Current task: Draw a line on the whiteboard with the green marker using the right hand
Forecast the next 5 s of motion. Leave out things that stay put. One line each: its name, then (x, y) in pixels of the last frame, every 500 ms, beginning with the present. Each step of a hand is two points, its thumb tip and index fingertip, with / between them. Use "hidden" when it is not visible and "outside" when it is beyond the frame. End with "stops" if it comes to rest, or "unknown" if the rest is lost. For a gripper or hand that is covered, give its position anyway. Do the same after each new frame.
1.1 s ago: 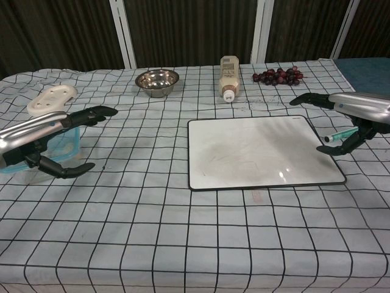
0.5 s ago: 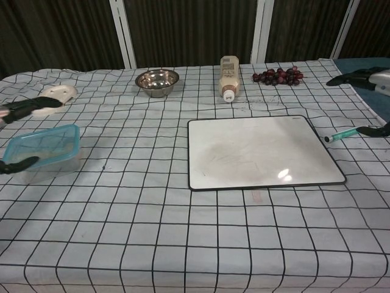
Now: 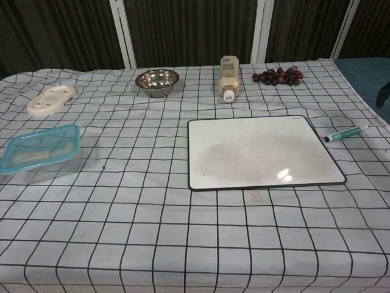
green marker: (346, 134) (346, 134) (347, 134) (349, 135) (350, 137) (351, 139) (341, 129) (304, 112) (268, 113) (264, 118) (277, 120)
right robot hand: (389, 127)/(379, 107) (368, 134)/(355, 120) (347, 140)/(338, 131) (345, 139)/(340, 134) (346, 141)/(342, 135) (347, 142)/(344, 136) (337, 132)/(334, 124) (300, 113)/(299, 107) (266, 112)/(269, 108) (261, 118)/(265, 114) (274, 120)/(277, 115)

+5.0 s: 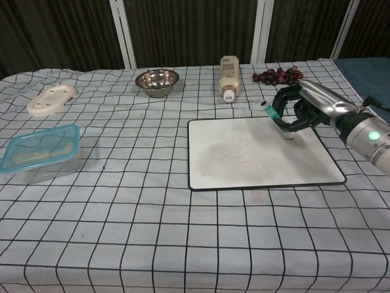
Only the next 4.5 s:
green marker: (277, 120) (290, 119) (278, 113) (267, 125) (273, 128) (297, 131) (304, 109) (362, 127) (387, 148) (385, 149)
right robot hand: (274, 120)/(277, 115) (287, 119)/(290, 115) (275, 113)/(278, 109) (264, 125)/(267, 121) (270, 128)/(273, 124) (293, 132)/(296, 128) (301, 109)/(303, 105) (360, 131)/(358, 121) (388, 143)/(382, 125) (389, 129)/(380, 101)

